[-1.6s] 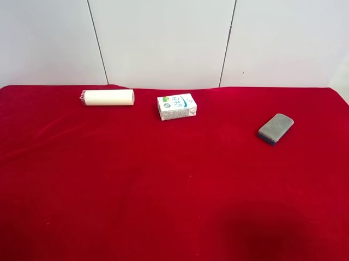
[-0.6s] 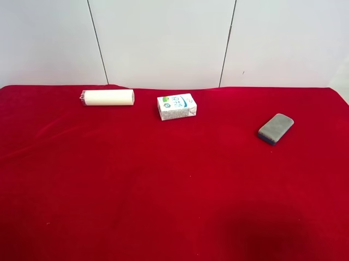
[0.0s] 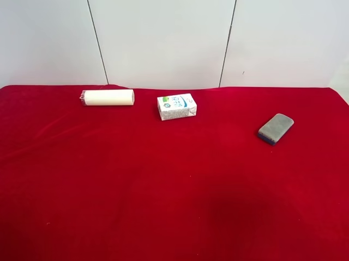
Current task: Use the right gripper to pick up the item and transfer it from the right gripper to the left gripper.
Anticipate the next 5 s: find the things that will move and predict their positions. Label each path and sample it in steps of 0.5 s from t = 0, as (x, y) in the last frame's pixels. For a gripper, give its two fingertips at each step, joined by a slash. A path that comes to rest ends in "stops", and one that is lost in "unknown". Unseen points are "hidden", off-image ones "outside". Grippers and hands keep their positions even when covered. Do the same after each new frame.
right gripper: outside outside (319, 91)/(346, 127) (295, 82)/(338, 115) (306, 92)/(344, 129) (287, 107)/(320, 141) (269, 109)/(298, 140) (258, 115)/(286, 144) (253, 118)/(281, 146) (251, 121)/(279, 147) (249, 127)/(278, 151)

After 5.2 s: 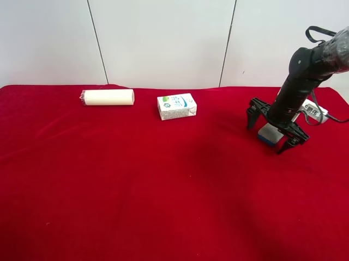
gray and blue board eraser: (275, 131) (276, 131) (278, 130) (278, 130) (278, 130) (278, 130) (278, 130) (275, 130) (274, 129) (277, 117) (252, 84)
right gripper: (248, 129)/(278, 153) (258, 125)/(290, 148) (267, 122)/(301, 143) (260, 121)/(296, 141) (251, 123)/(286, 141) (251, 127)/(287, 143) (251, 130)/(287, 146) (257, 133)/(281, 144) (258, 134)/(279, 143) (261, 122)/(282, 131) (235, 95)/(259, 100)

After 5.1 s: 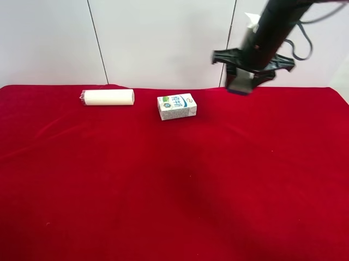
gray and blue board eraser: (243, 74) (178, 62) (140, 52) (134, 81) (111, 89) (107, 88) (103, 86) (101, 85) (100, 82) (100, 80) (99, 77)
right gripper: (226, 88)/(251, 91) (168, 75)/(191, 67) (131, 63)/(155, 50) (128, 95)/(149, 80) (106, 107)/(128, 85) (103, 106)/(125, 85) (100, 105)/(122, 84) (98, 104)/(120, 83) (97, 101)/(119, 81) (96, 99)/(119, 80) (94, 95)/(119, 77)
left gripper: outside outside outside outside outside outside outside outside outside (86, 81)/(70, 86) (87, 67)/(70, 74)

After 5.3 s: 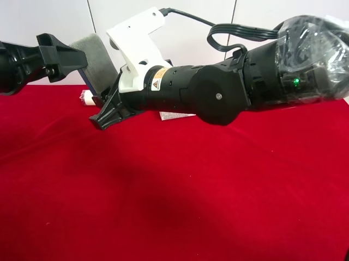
gray and blue board eraser: (99, 75) (84, 76) (75, 77) (75, 76) (76, 76) (76, 76) (76, 77) (77, 78) (78, 79) (82, 84) (91, 94)
right gripper: (93, 92)/(119, 76) (77, 96)/(105, 78) (67, 98)/(97, 79) (67, 98)/(97, 79) (67, 97)/(97, 79) (67, 97)/(97, 79) (62, 99)/(102, 76) (66, 104)/(117, 74) (74, 110)/(134, 73) outside outside
left gripper: (87, 59)/(70, 67) (91, 60)/(73, 68) (92, 60)/(74, 68) (88, 60)/(75, 67) (85, 61)/(77, 65) (85, 61)/(77, 65) (85, 62)/(78, 66) (86, 63)/(78, 67) (86, 64)/(79, 68) (91, 71)/(84, 74) (101, 85)/(94, 86)

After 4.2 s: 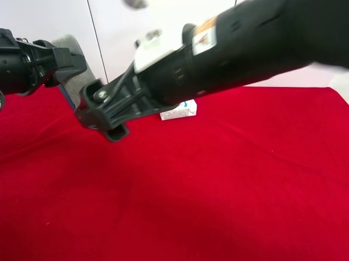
gray and blue board eraser: (78, 79) (86, 89) (95, 98) (100, 109) (105, 122) (108, 130) (106, 132) (109, 134) (108, 133) (101, 136) (101, 136)
left gripper: (87, 64)/(79, 68) (96, 78)/(89, 80) (105, 91)/(99, 91) (111, 106)/(105, 104) (115, 121)/(109, 118) (119, 130)/(112, 126) (117, 132)/(111, 128) (120, 134)/(113, 130) (122, 134)/(110, 127) (131, 141)/(97, 122) (108, 139)/(74, 120)

